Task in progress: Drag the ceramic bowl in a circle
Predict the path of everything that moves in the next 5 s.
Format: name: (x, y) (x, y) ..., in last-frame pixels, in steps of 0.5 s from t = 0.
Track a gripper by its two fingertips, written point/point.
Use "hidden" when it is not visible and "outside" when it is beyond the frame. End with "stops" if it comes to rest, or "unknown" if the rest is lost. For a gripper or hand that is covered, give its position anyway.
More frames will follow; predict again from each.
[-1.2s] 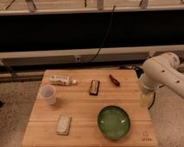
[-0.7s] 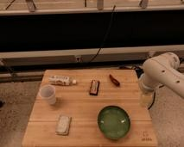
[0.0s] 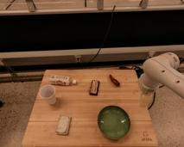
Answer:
green ceramic bowl: (114, 122) (114, 122) (114, 122) (114, 122) (114, 122) (114, 122) (114, 122) (117, 123) (123, 119) (125, 111) (121, 107)
robot's right gripper: (141, 106)/(136, 85) (141, 107)/(136, 87) (139, 113)/(133, 93) (137, 118)/(129, 98) (133, 121)/(125, 101) (131, 122)/(122, 103) (128, 119)/(119, 101) (125, 113)/(119, 102) (124, 108)/(119, 100) (118, 99)/(118, 98) (112, 95)/(111, 94)

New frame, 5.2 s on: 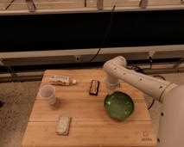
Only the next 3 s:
green ceramic bowl: (119, 106) (113, 106) (109, 108) stops
robot's right gripper: (108, 95)/(107, 94) (100, 96)/(99, 95) (96, 98)/(95, 98) stops

